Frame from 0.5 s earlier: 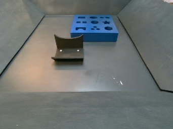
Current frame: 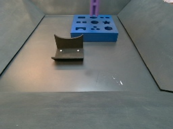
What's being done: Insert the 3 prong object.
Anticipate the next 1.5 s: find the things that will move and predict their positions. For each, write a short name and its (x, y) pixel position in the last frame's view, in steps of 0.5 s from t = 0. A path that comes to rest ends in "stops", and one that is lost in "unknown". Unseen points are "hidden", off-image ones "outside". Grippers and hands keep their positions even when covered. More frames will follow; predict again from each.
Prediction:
purple three-prong peg: (94, 3) (95, 9) (96, 11) (96, 13)

